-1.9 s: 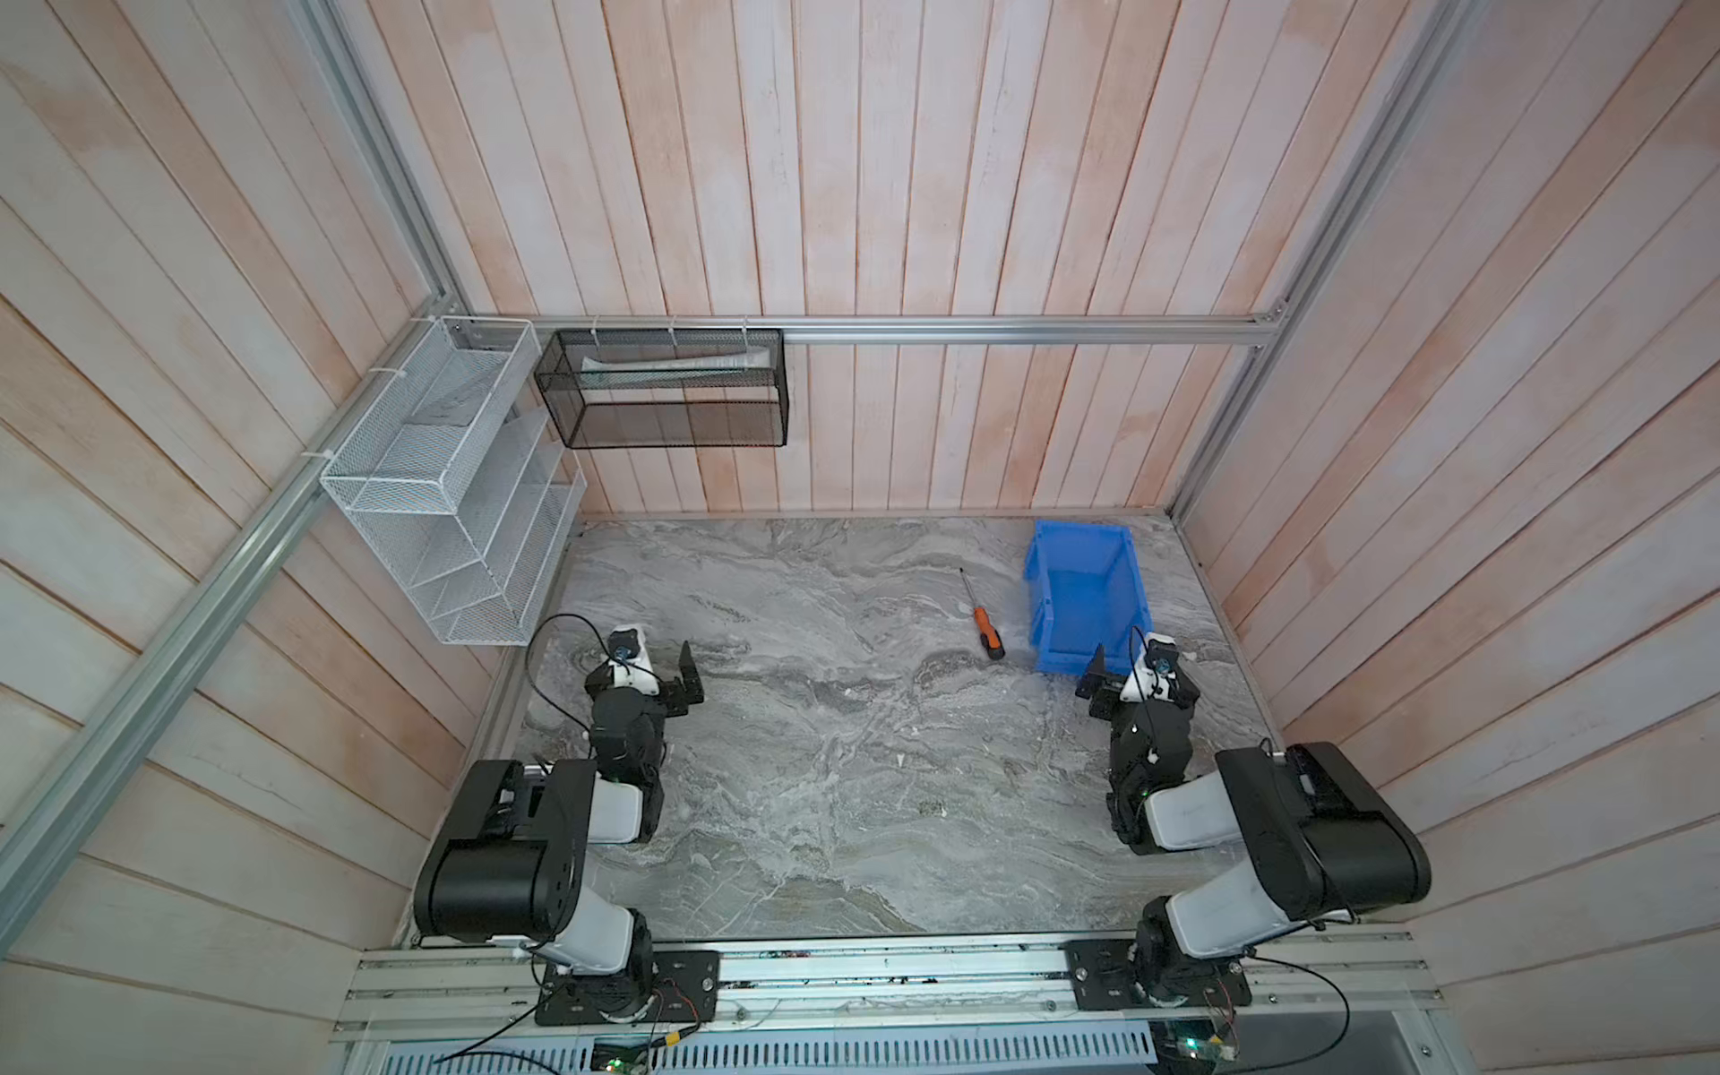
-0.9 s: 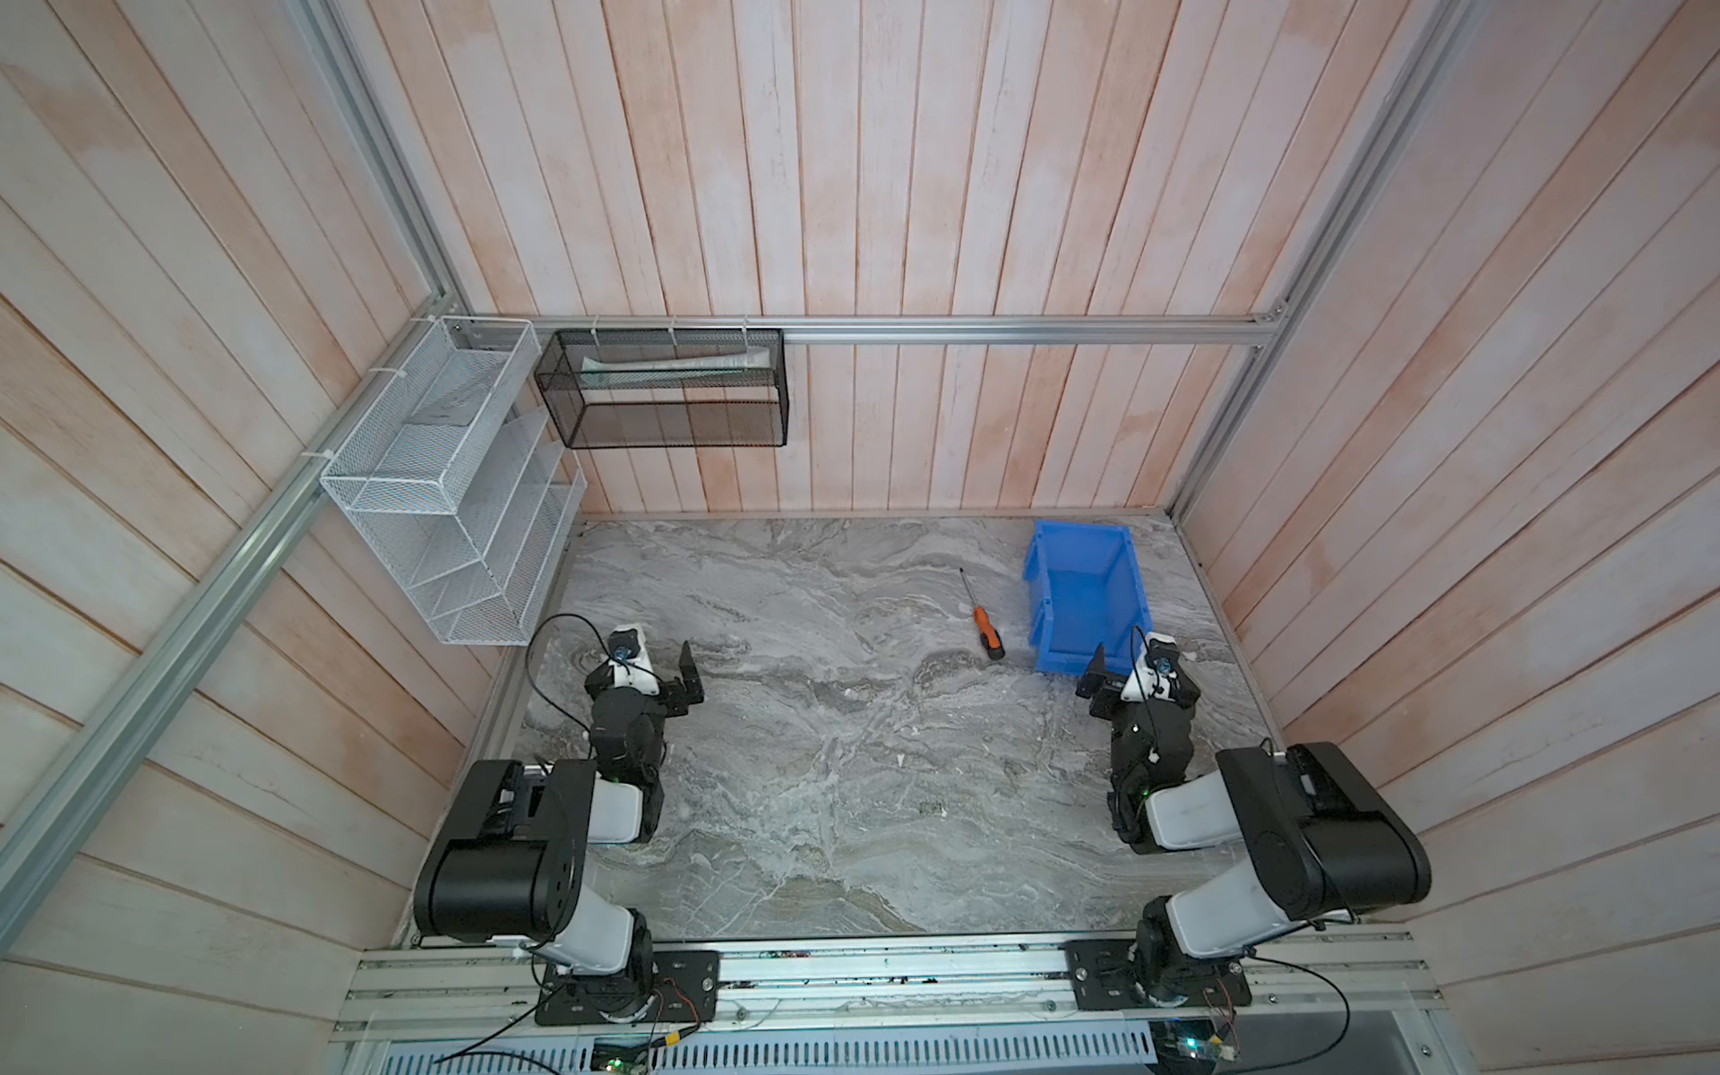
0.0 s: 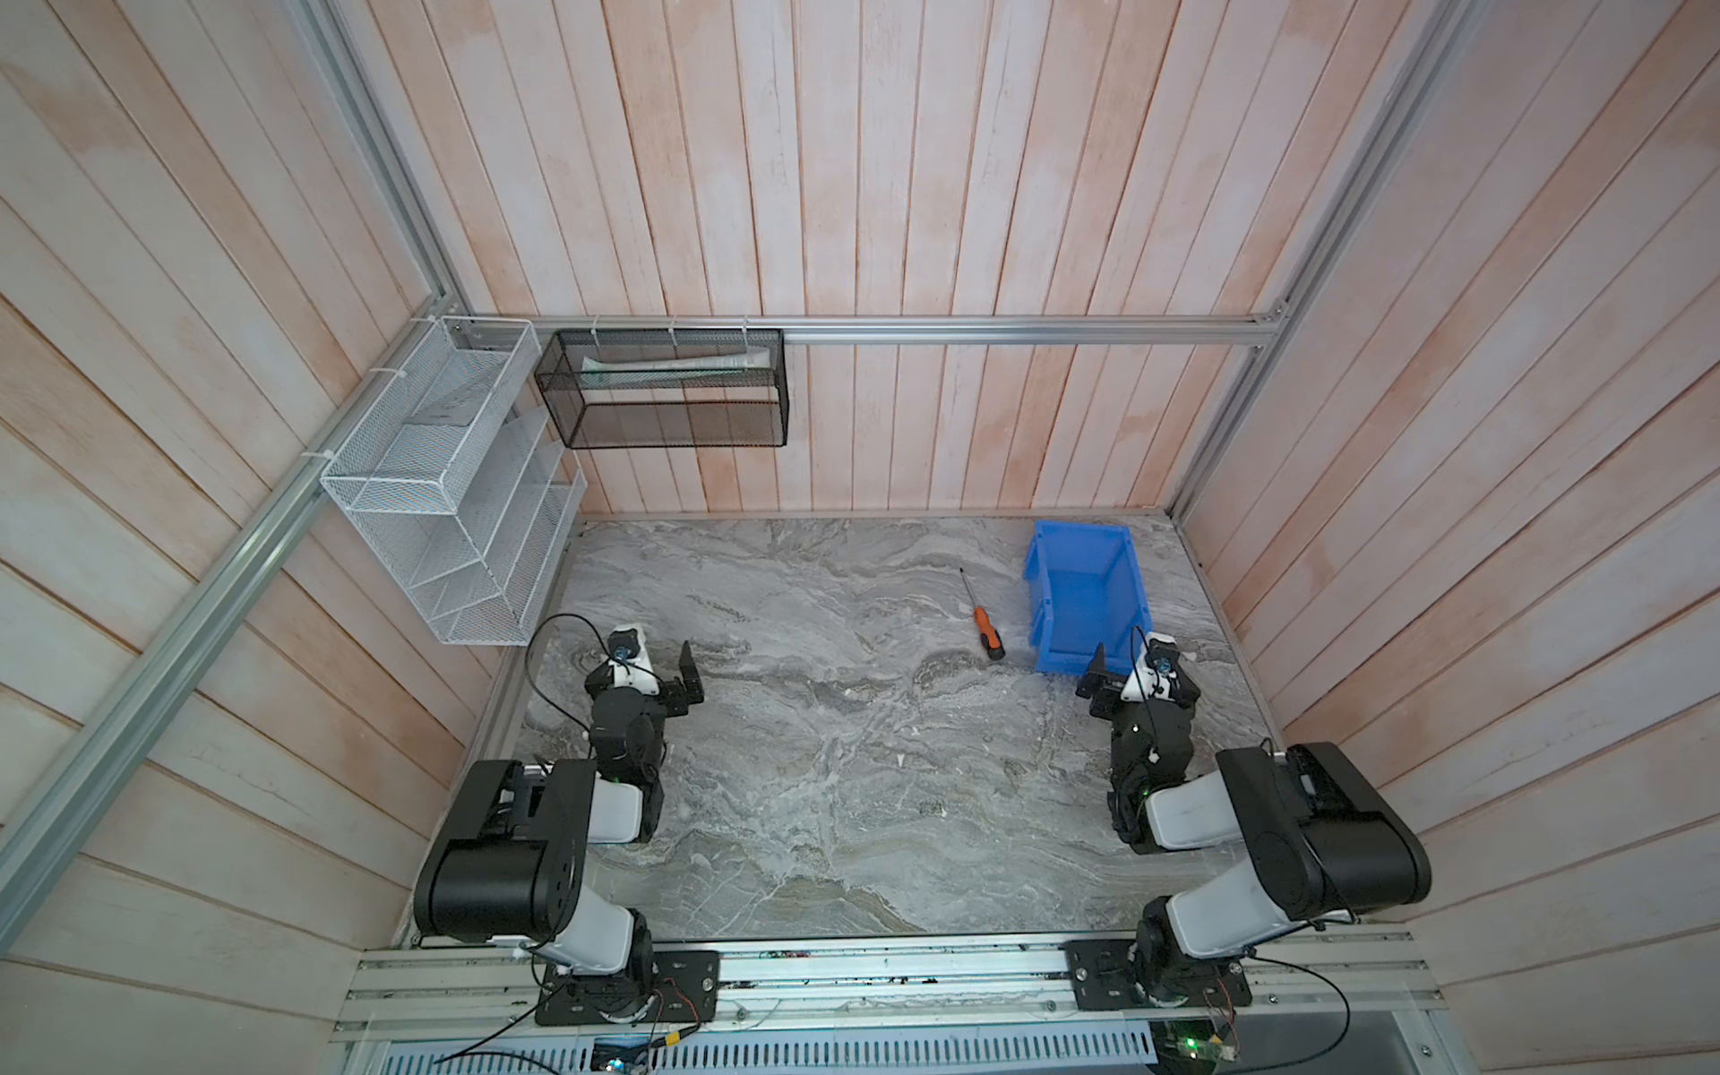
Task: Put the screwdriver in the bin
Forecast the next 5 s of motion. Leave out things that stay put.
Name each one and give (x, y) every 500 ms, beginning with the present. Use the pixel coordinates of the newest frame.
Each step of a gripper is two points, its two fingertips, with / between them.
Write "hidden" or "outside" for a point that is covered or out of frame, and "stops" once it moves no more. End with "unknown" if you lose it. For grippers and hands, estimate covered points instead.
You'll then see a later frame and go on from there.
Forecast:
orange-handled screwdriver: (984, 621) (984, 621) (984, 621) (984, 621) (984, 621) (943, 627) (920, 629) (916, 629) (916, 629) (916, 629) hidden
blue plastic bin: (1086, 597) (1086, 597) (1086, 597) (1088, 597) (1069, 593) (1005, 587) (1004, 586) (1000, 582) (981, 578) stops
left gripper: (607, 645)/(685, 642) (653, 628)/(743, 627) (800, 582)/(892, 594) (829, 590)/(916, 611) (842, 591)/(928, 615) (824, 591)/(910, 605) (797, 593)/(883, 596) (790, 594)/(876, 594) (790, 594)/(876, 594) (777, 610)/(865, 607) (769, 610)/(857, 602)
right gripper: (1099, 645)/(1177, 653) (1115, 591)/(1194, 620) (1053, 587)/(1107, 607) (1031, 596)/(1064, 607) (1006, 603)/(1027, 607) (957, 613)/(974, 613) (959, 608)/(973, 610) (950, 603)/(966, 605) (930, 602)/(946, 607) (900, 597)/(933, 599) (898, 642)/(933, 642)

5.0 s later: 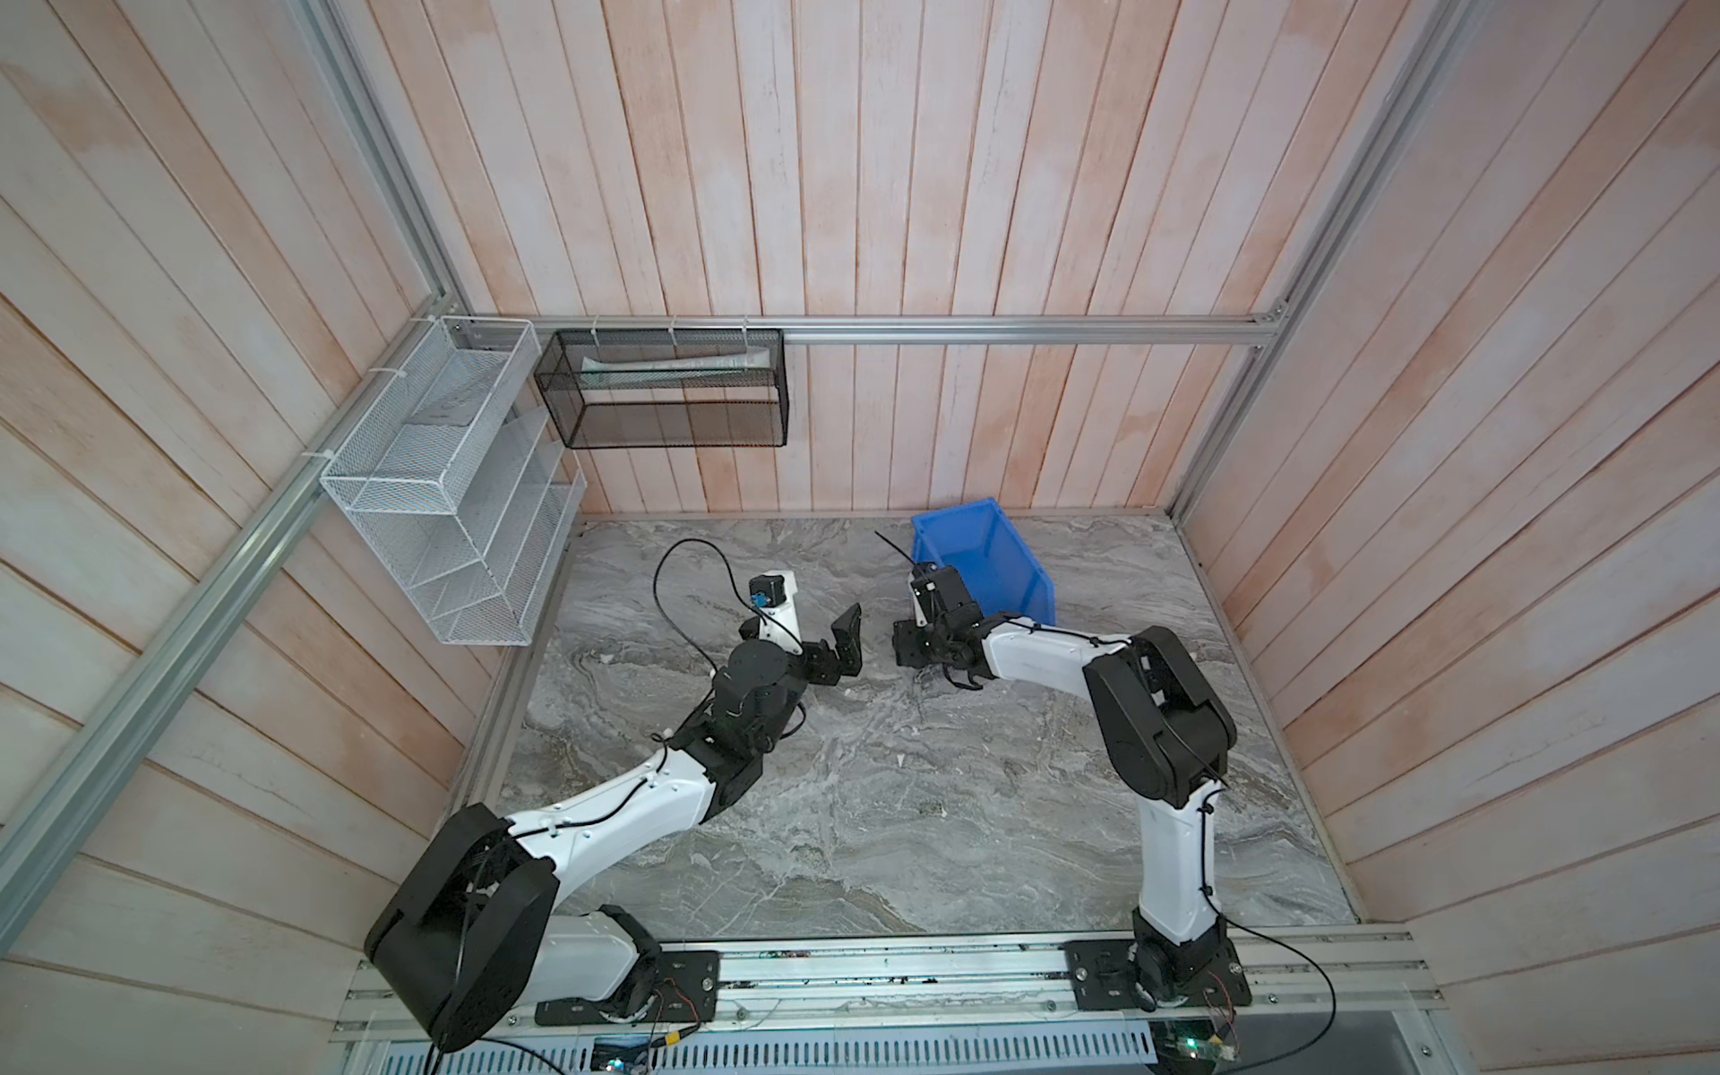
orange-handled screwdriver: hidden hidden (951, 543) (981, 561) (978, 583) (976, 583) (976, 583) (971, 593) stops
left gripper: (769, 610)/(857, 602) (769, 610)/(857, 602) (788, 598)/(877, 598) (880, 586)/(953, 610) (905, 591)/(972, 627) (903, 591)/(970, 629) (900, 589)/(967, 626) (895, 586)/(965, 624) (895, 586)/(965, 623) (865, 588)/(944, 619) (711, 615)/(789, 608)
right gripper: (898, 642)/(933, 642) (902, 644)/(924, 644) (934, 592)/(951, 592) (974, 584)/(990, 582) (972, 601)/(988, 593) (967, 597)/(984, 589) (967, 597)/(984, 589) (965, 594)/(989, 573) (976, 554)/(1010, 546) (1079, 590)/(1146, 620) (1101, 614)/(1181, 644)

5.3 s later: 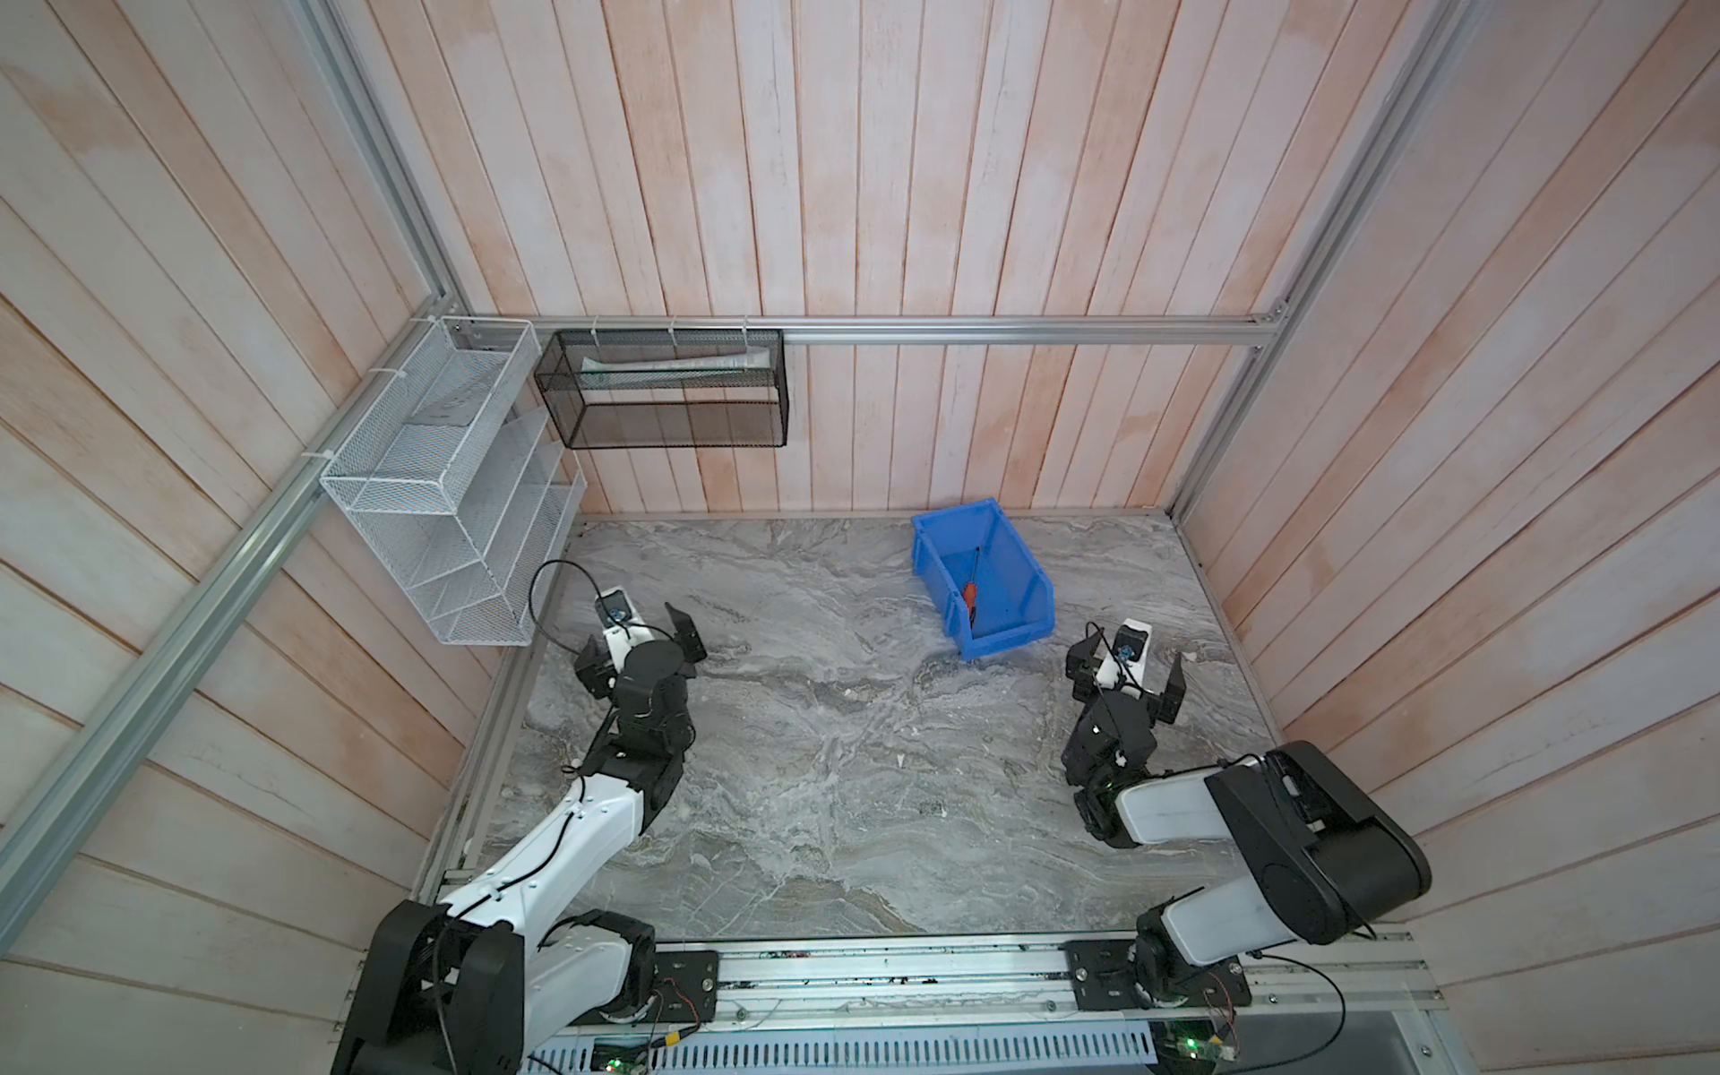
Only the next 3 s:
left gripper: (591, 637)/(666, 599) (548, 687)/(618, 643) (567, 671)/(638, 635) (600, 661)/(675, 644) (598, 656)/(673, 643) (602, 649)/(678, 640) (607, 645)/(685, 640)
right gripper: (1096, 626)/(1180, 648) (1096, 648)/(1177, 668) (1086, 663)/(1169, 677) (1110, 663)/(1191, 686) (1131, 650)/(1209, 684) (1119, 644)/(1197, 669) (1105, 640)/(1182, 653)

